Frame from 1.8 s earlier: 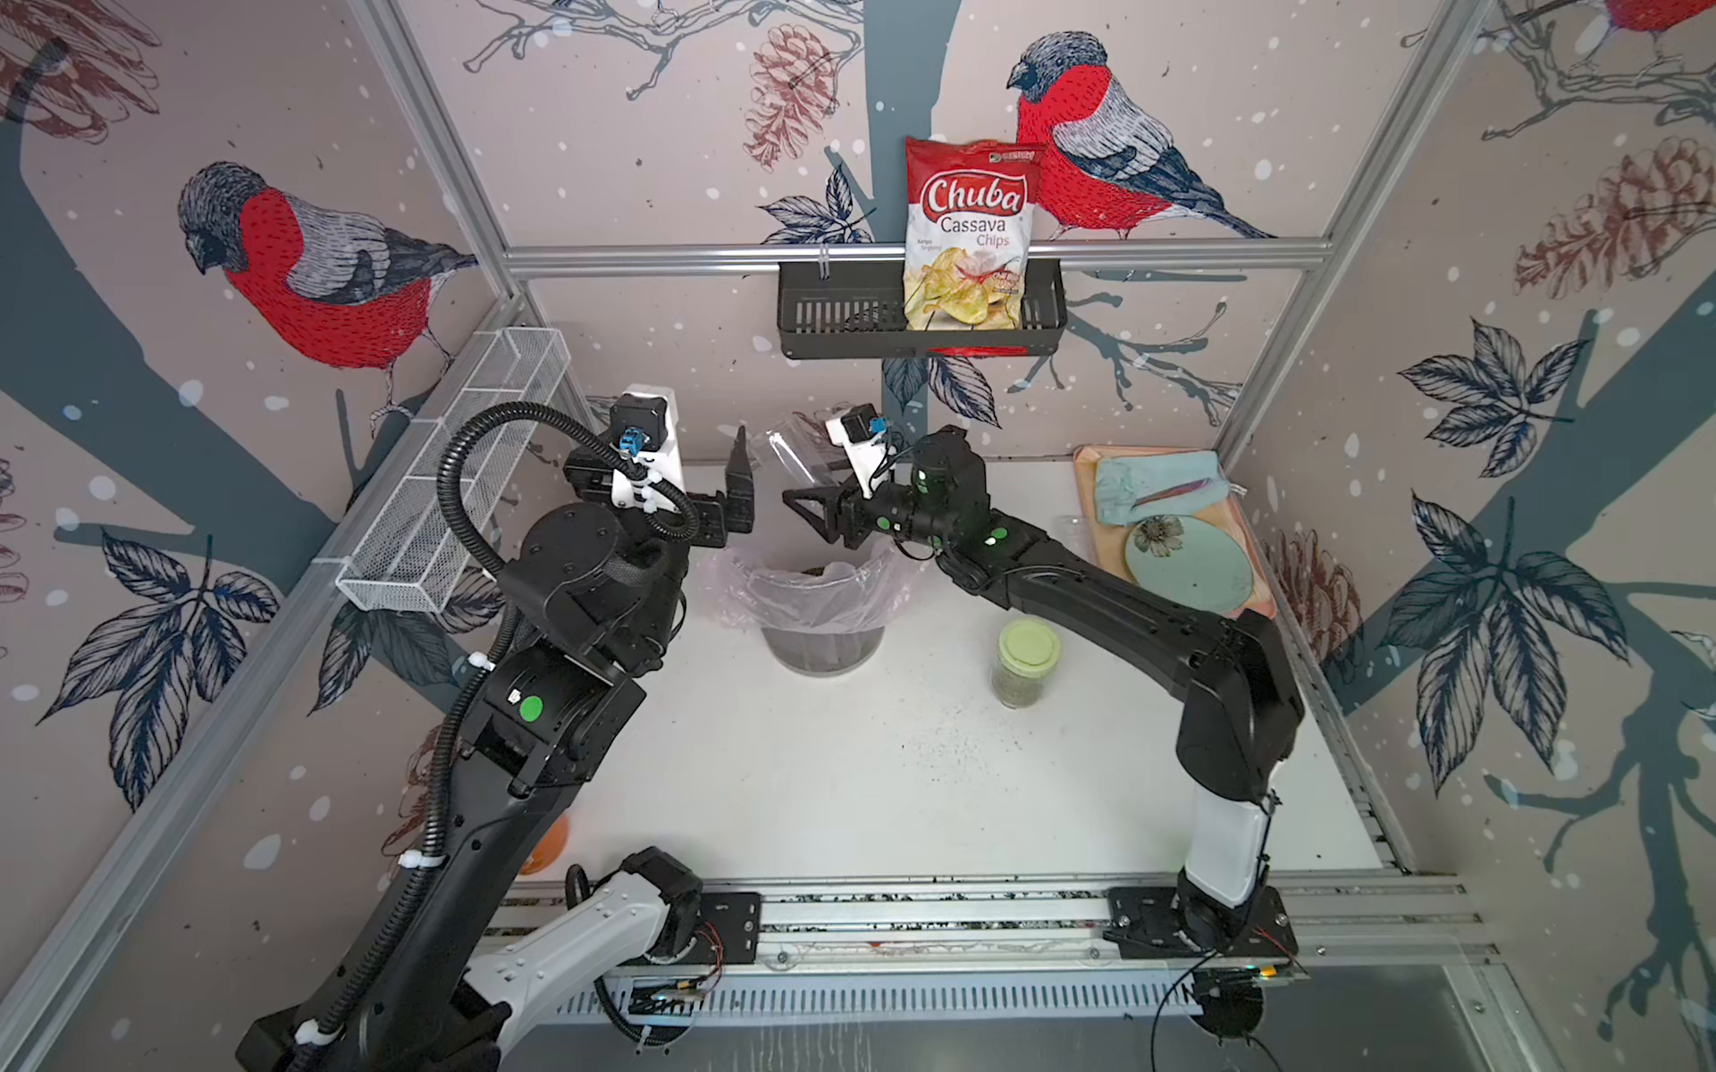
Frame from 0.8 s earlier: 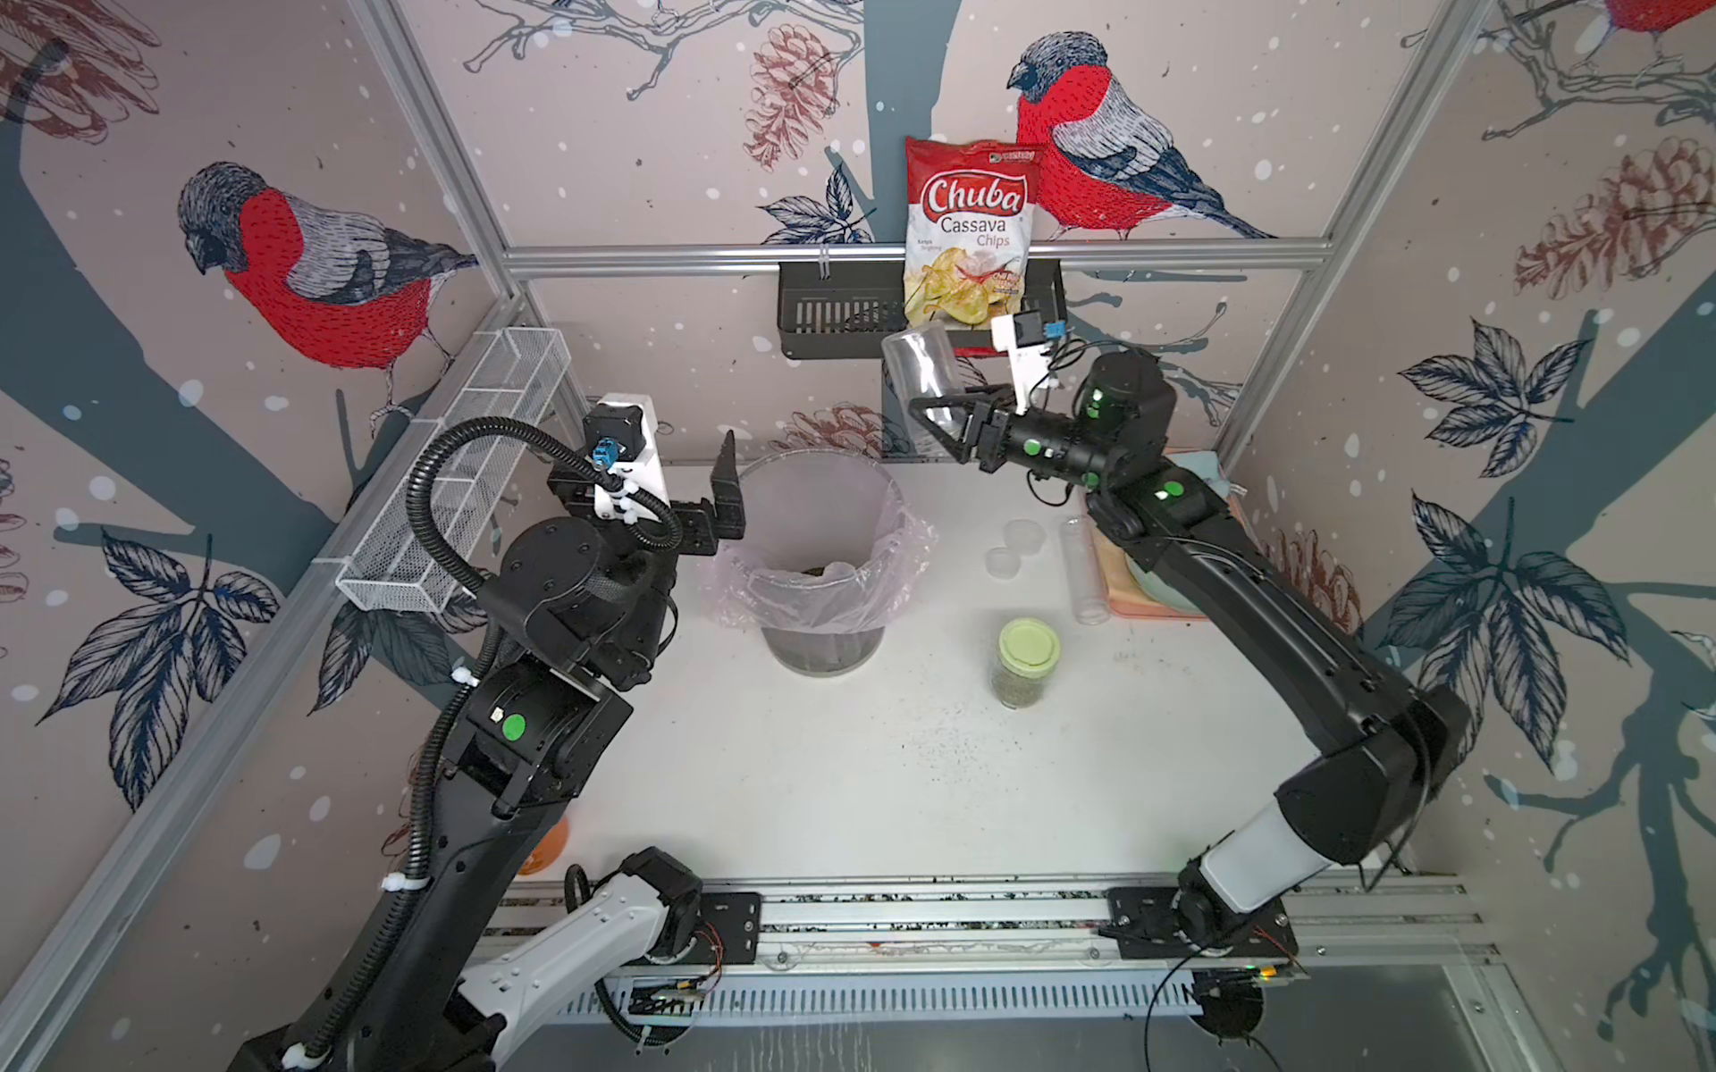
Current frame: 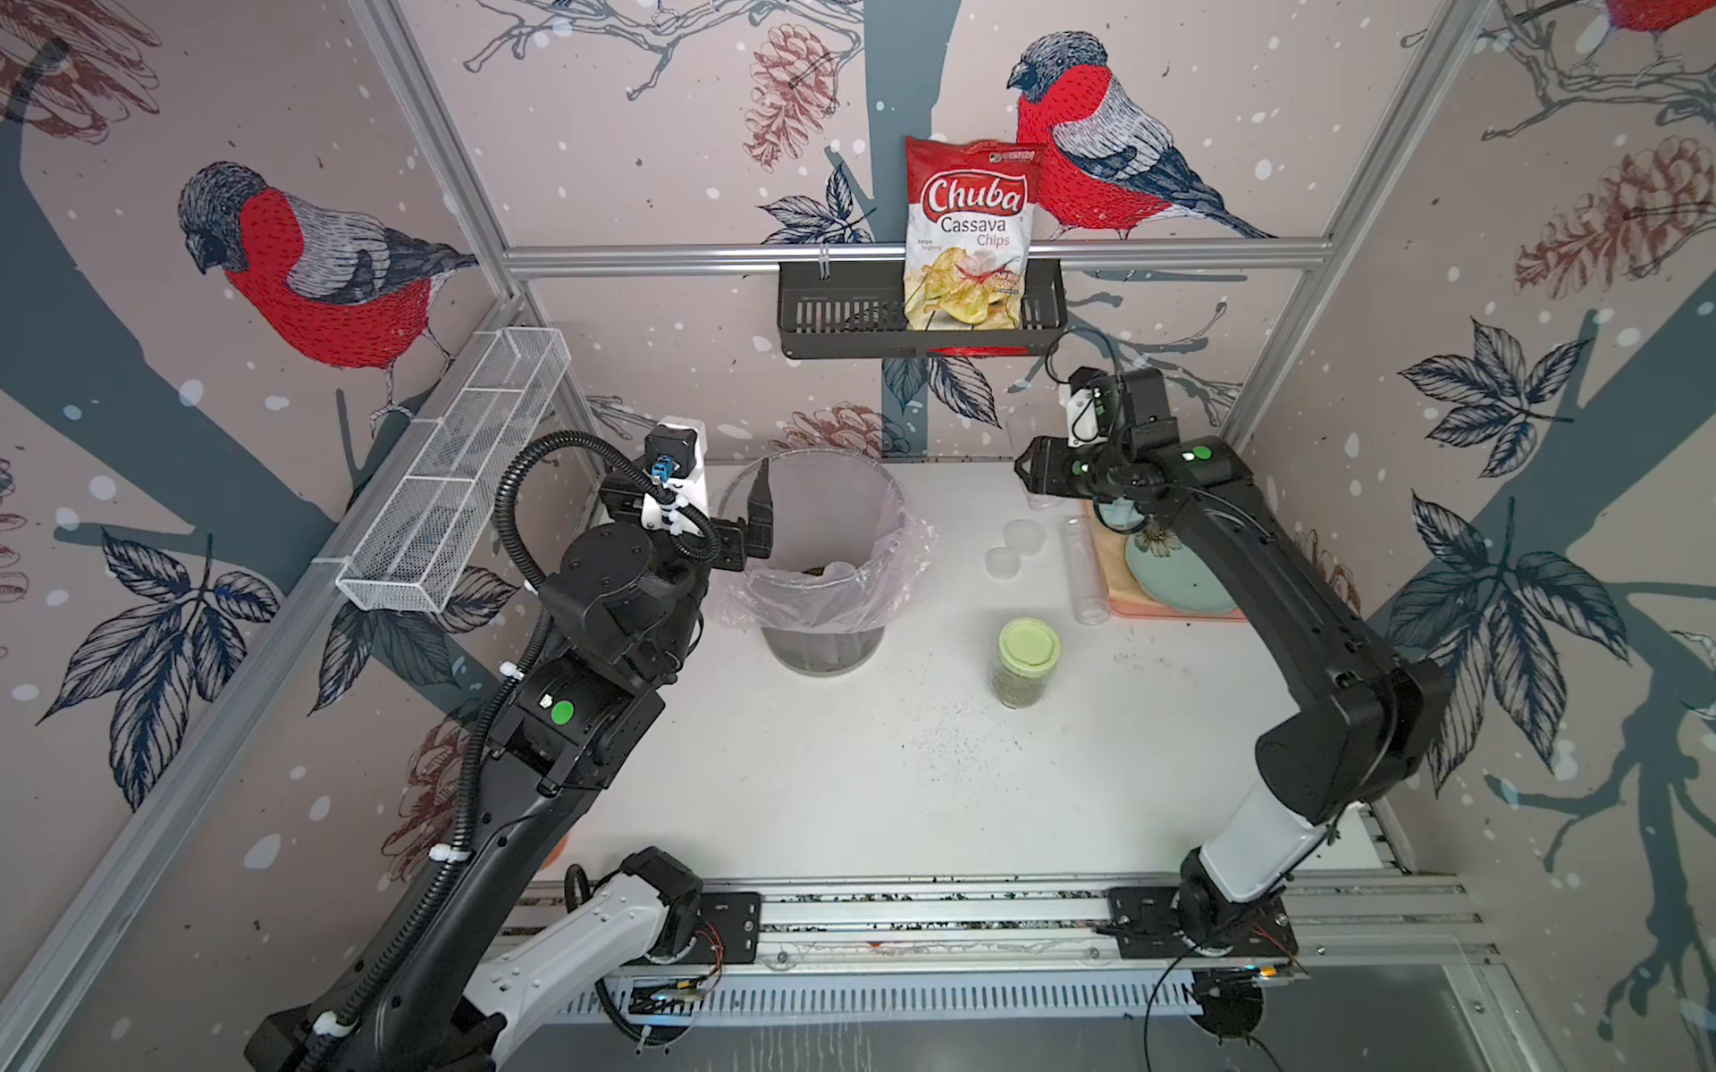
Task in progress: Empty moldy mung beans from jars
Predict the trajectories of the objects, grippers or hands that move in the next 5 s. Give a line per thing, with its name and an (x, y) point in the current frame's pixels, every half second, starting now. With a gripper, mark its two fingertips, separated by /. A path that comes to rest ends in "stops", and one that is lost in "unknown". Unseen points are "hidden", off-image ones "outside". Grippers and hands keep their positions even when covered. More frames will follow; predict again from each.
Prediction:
clear empty jar: (1043, 456) (1053, 557) (1040, 584) stops
robot's left gripper: (661, 448)/(761, 463) (687, 458)/(780, 475) (688, 459)/(781, 476) (688, 459)/(782, 477) (680, 460)/(776, 479) (679, 455)/(775, 474) (681, 446)/(774, 451) (813, 443)/(898, 475) (987, 561)/(1052, 630) (974, 655)/(1021, 728) (930, 718)/(961, 797)
robot's right gripper: (1019, 467)/(1057, 470) (1052, 583)/(1092, 583) (1037, 599)/(1074, 600) (1027, 604)/(1065, 605) (1018, 599)/(1065, 600) (1019, 564)/(1069, 566) (1041, 492)/(1112, 496) (1058, 484)/(1126, 489) (1082, 490)/(1153, 501) (1036, 519)/(1104, 524) (988, 598)/(1051, 591)

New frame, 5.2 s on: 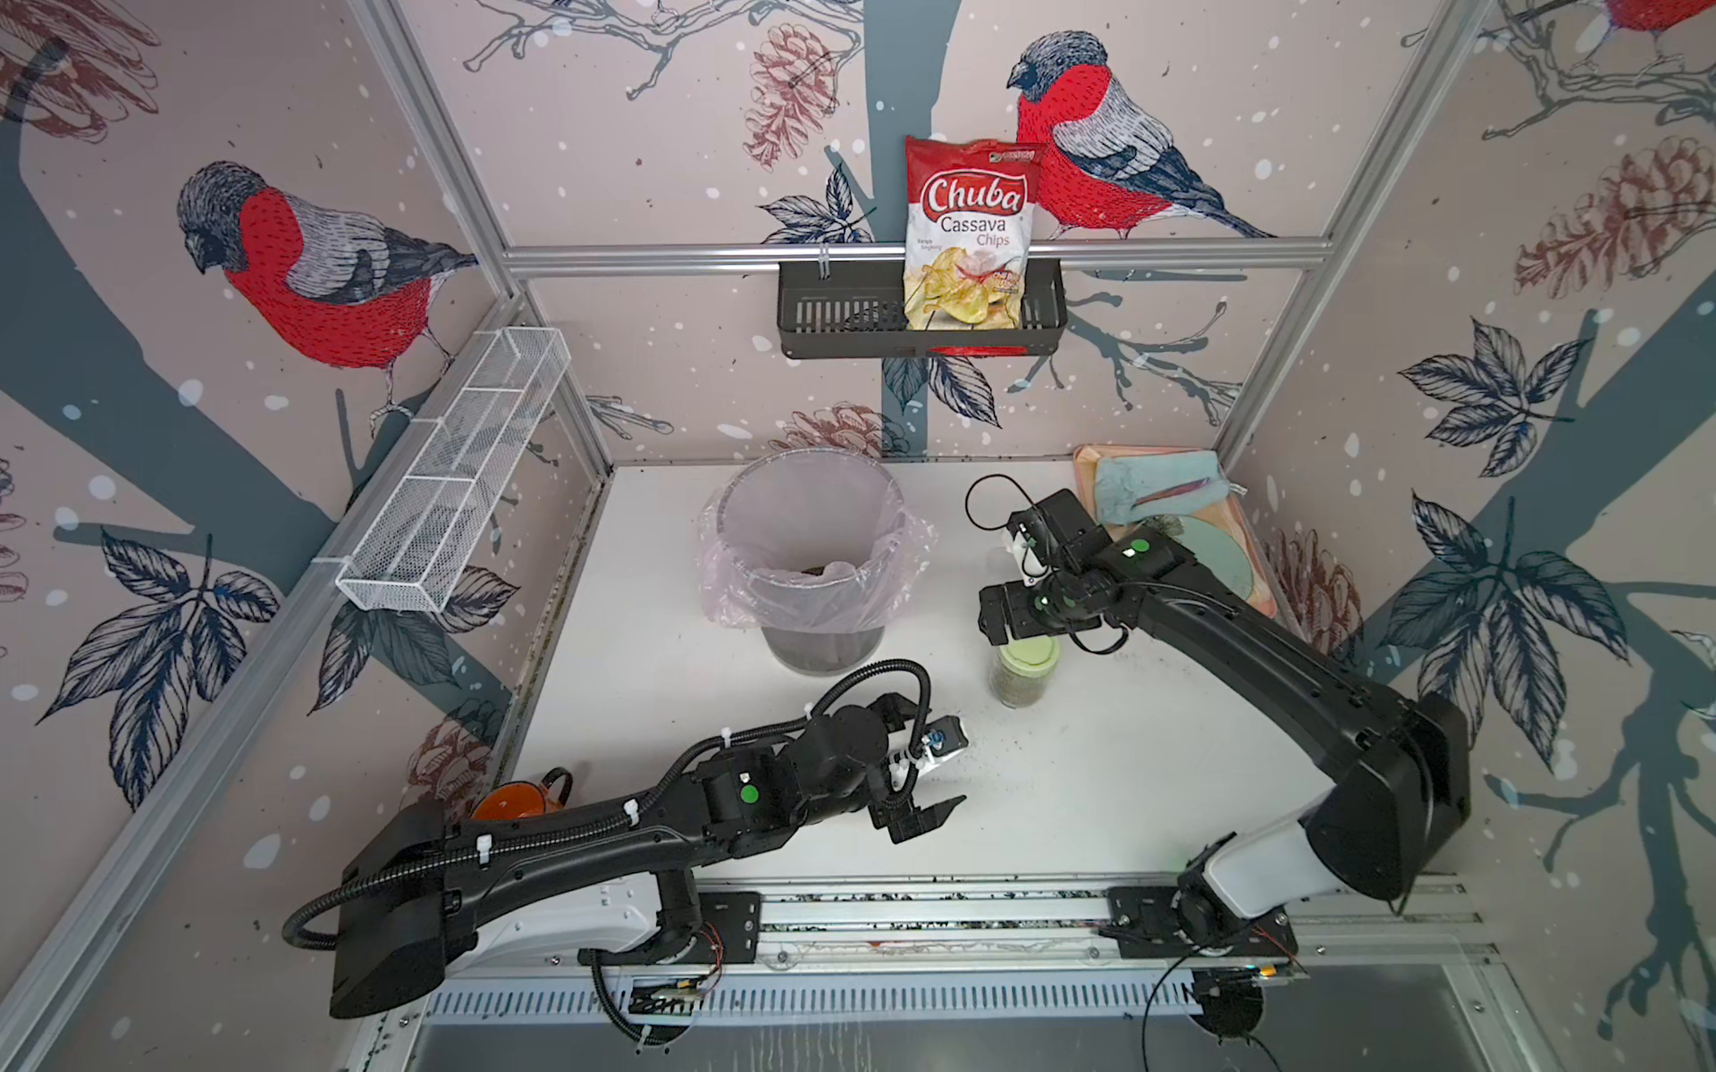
green-lidded jar of mung beans: (1024, 662) (1024, 662) (1024, 662) (1024, 662) (1024, 662) (1019, 659) (1013, 657) (1011, 659) (1003, 664) (992, 670) (972, 661)
robot's left gripper: (929, 712)/(959, 792) (924, 691)/(960, 767) (920, 686)/(957, 762) (918, 686)/(955, 762) (917, 685)/(955, 760) (914, 682)/(952, 756) (937, 674)/(975, 750) (951, 645)/(997, 715) (960, 629)/(1014, 692) (958, 628)/(1003, 701) (936, 615)/(972, 691)
robot's right gripper: (983, 625)/(1047, 615) (987, 646)/(1054, 633) (991, 659)/(1057, 643) (991, 662)/(1052, 648) (996, 664)/(1048, 651) (992, 655)/(1046, 643) (993, 631)/(1047, 623) (992, 641)/(1045, 636) (992, 642)/(1044, 638) (984, 650)/(1033, 640) (976, 654)/(1019, 634)

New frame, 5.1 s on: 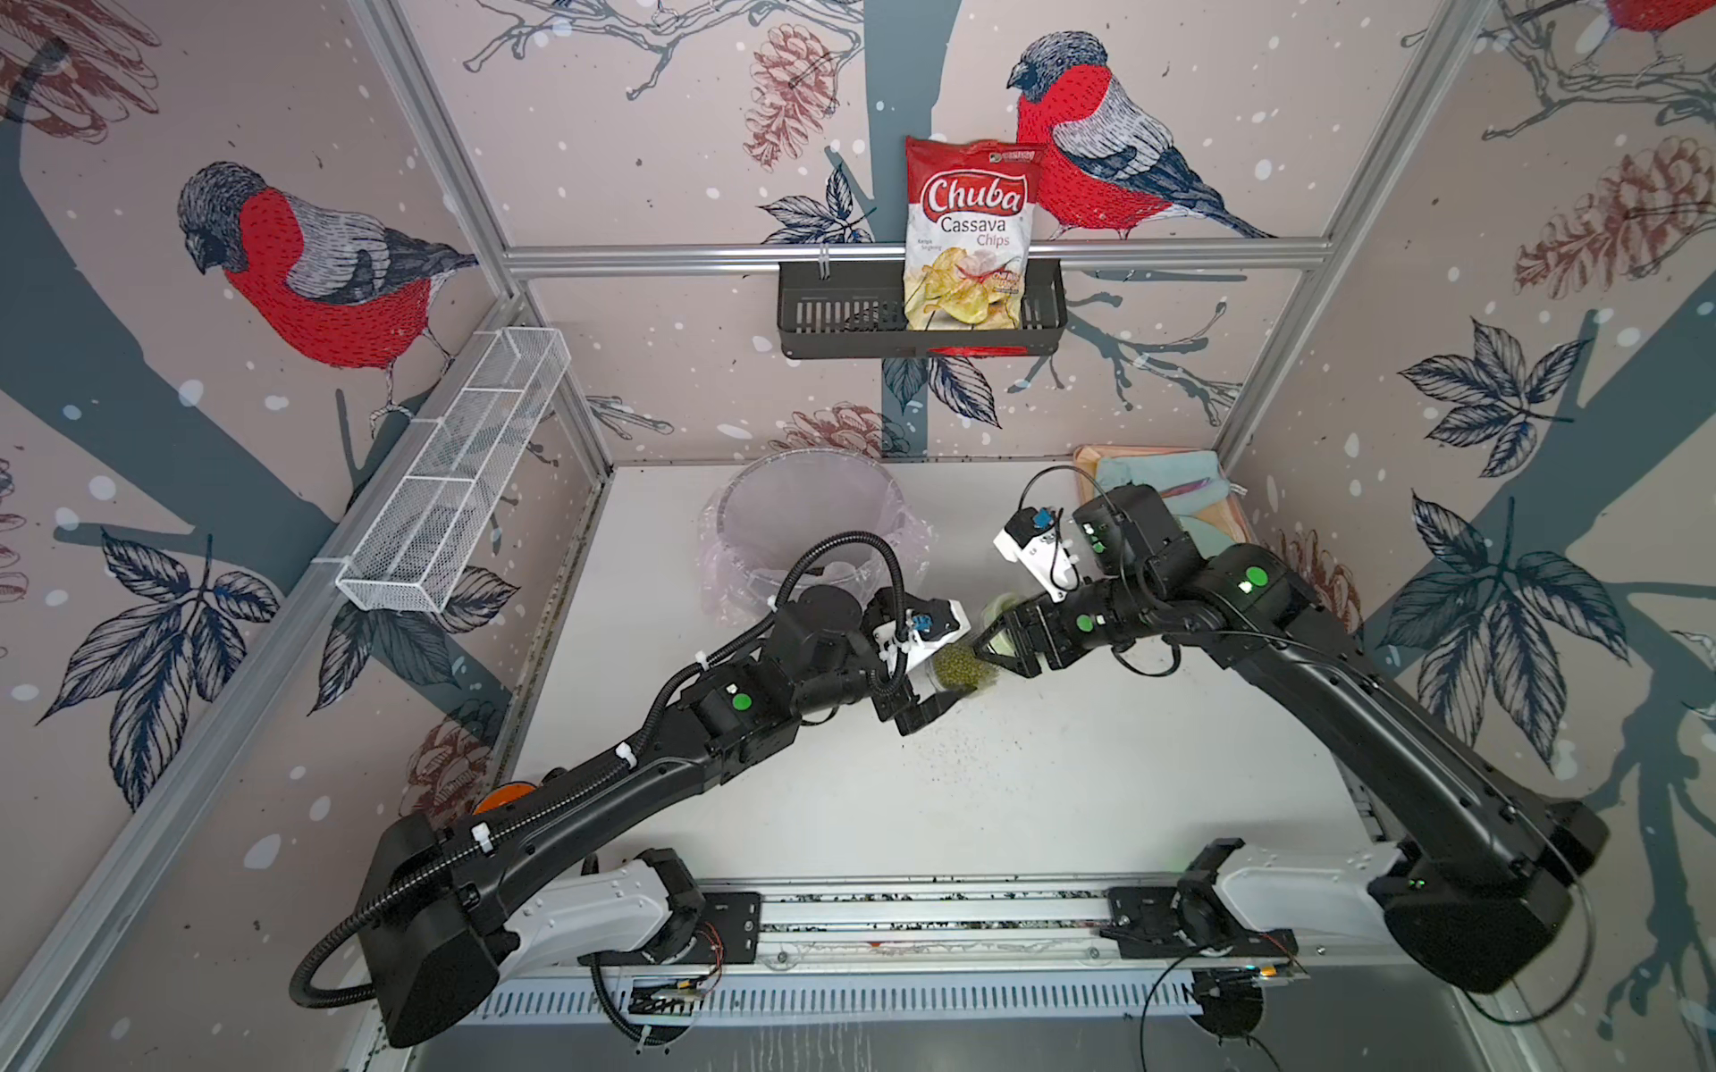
green-lidded jar of mung beans: (968, 659) (955, 643) (949, 642) (947, 640) (945, 637) stops
robot's right gripper: (975, 650)/(1017, 628) (959, 642)/(993, 614) (950, 654)/(982, 624) (947, 653)/(977, 622) (946, 648)/(975, 617) (947, 644)/(976, 613) (945, 644)/(974, 612) stops

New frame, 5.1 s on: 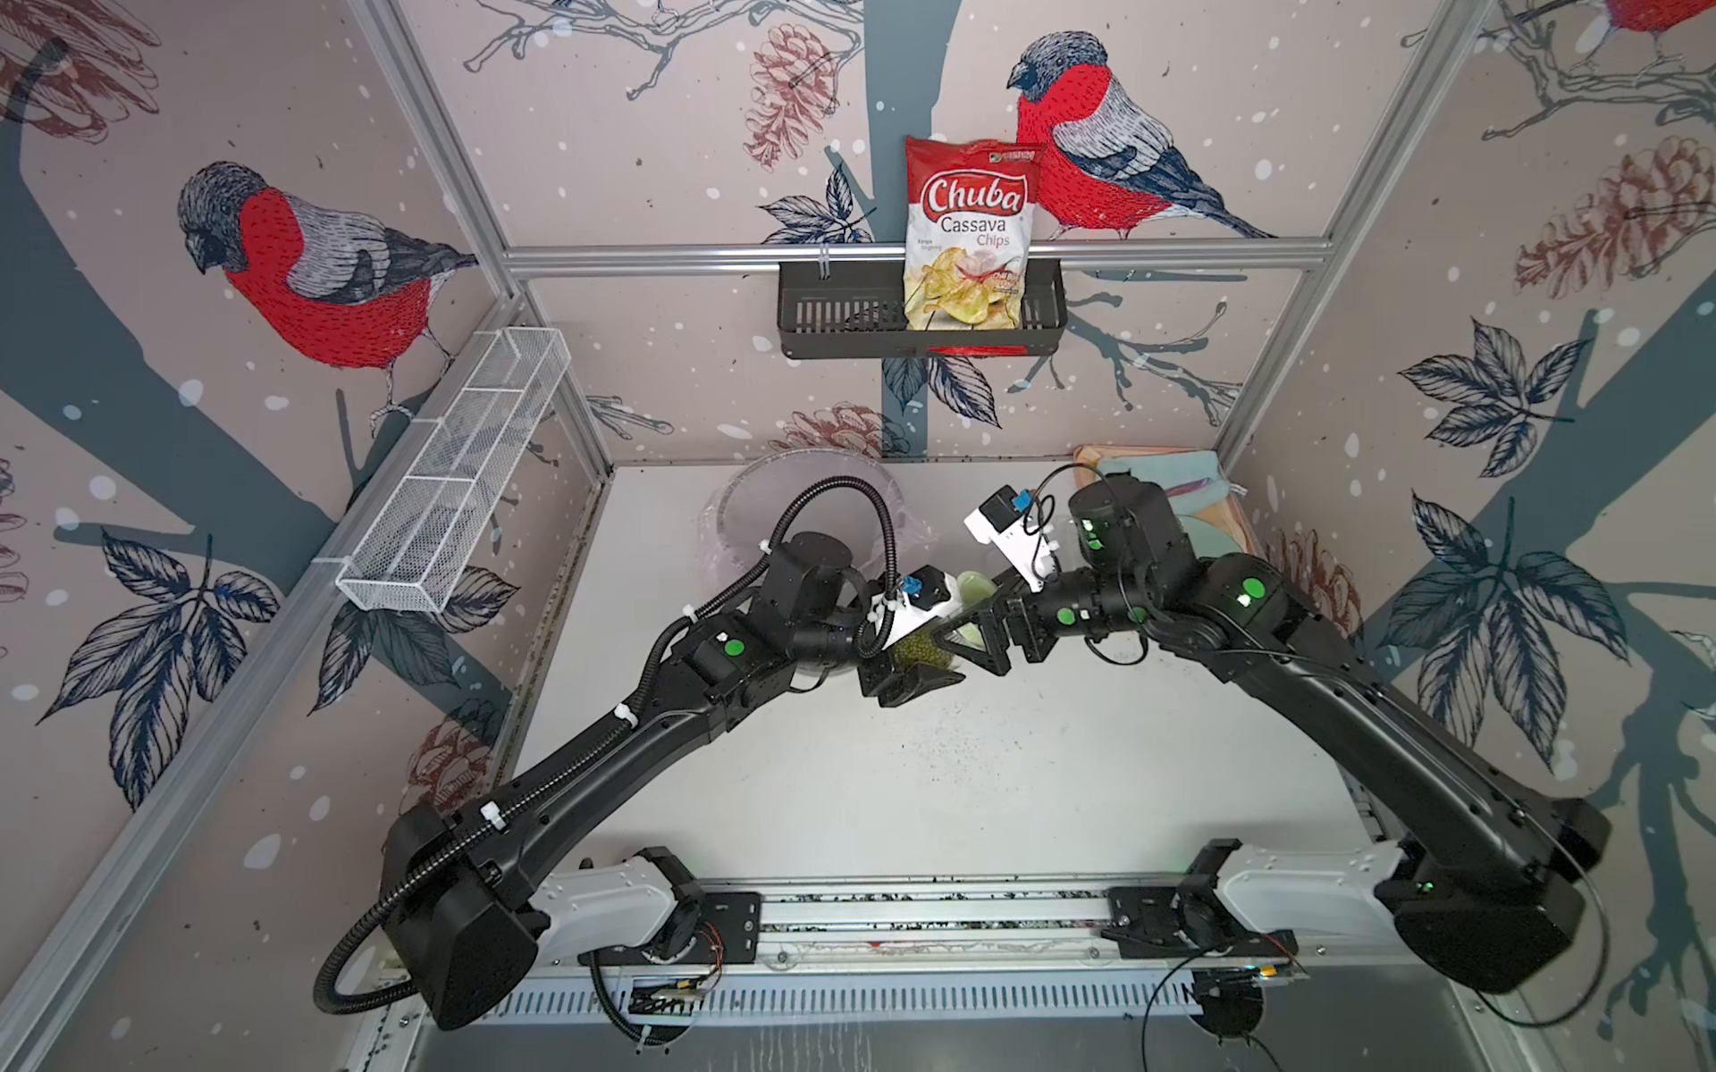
robot's right gripper: (934, 638)/(975, 599) (934, 641)/(974, 602) (940, 645)/(975, 605) (947, 663)/(983, 623) (969, 683)/(1005, 641) (969, 618)/(1013, 581) (957, 615)/(995, 577) (951, 617)/(988, 579) stops

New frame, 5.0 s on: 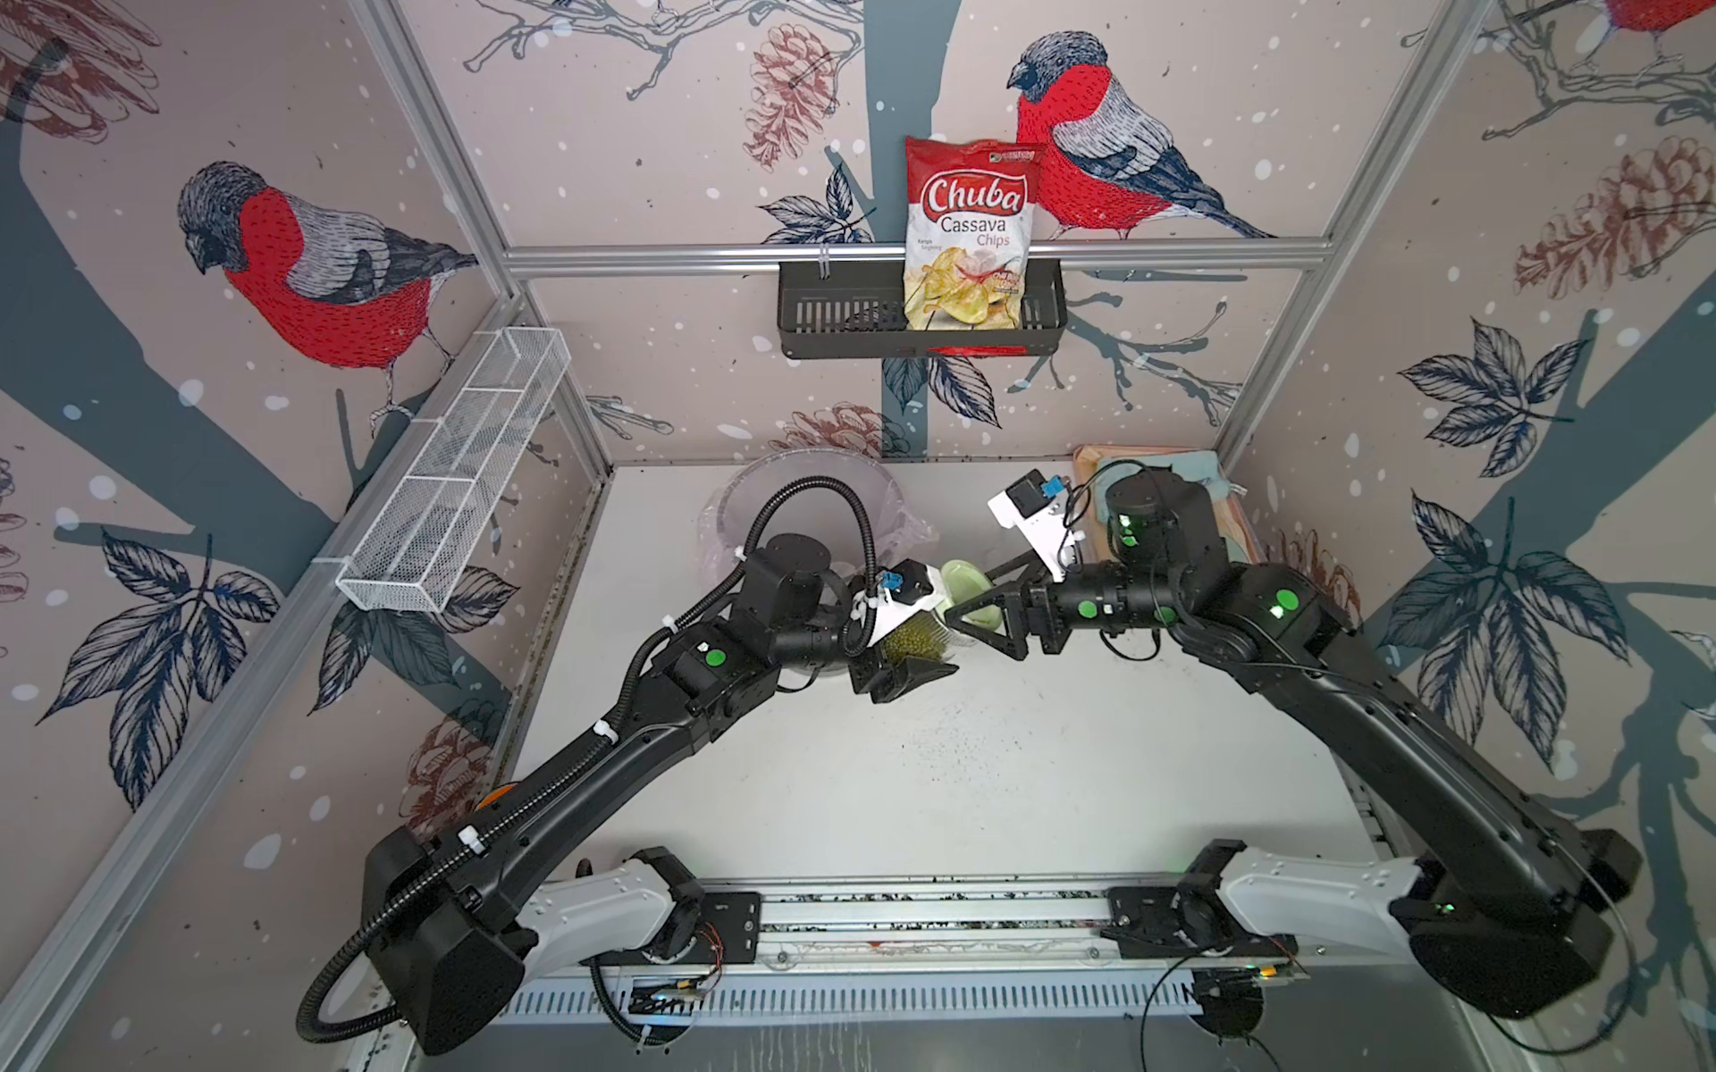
robot's right gripper: (948, 617)/(977, 586) (954, 616)/(983, 584) (958, 616)/(984, 585) (962, 629)/(984, 590) (961, 637)/(987, 590) (970, 641)/(999, 595) (984, 644)/(1018, 605) (992, 664)/(1026, 618) (972, 627)/(1008, 579) (957, 625)/(994, 578) (948, 627)/(982, 583)

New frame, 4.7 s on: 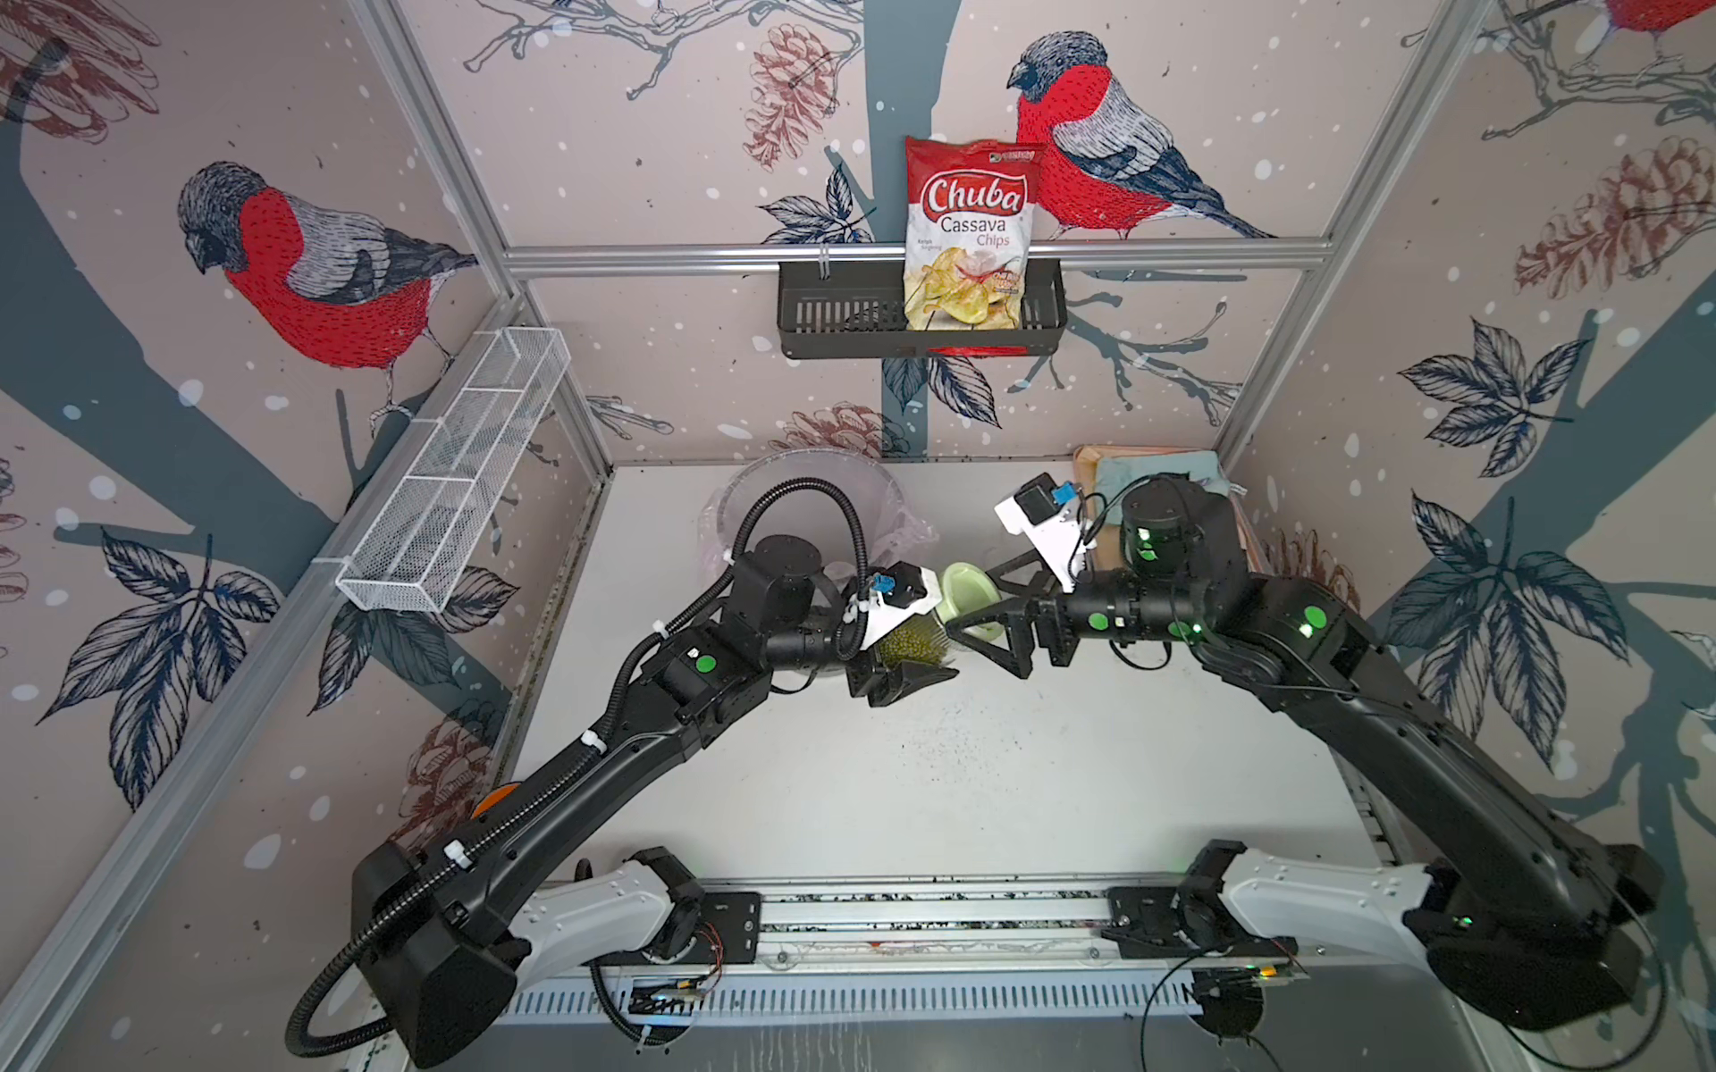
robot's right gripper: (949, 628)/(985, 580) (950, 623)/(981, 584) (954, 623)/(984, 583) (957, 620)/(987, 580) (951, 630)/(988, 582) (965, 637)/(1005, 589) (996, 632)/(1045, 593) (1026, 619)/(1079, 585) (981, 600)/(1020, 560) (954, 605)/(992, 563) (942, 609)/(980, 565)

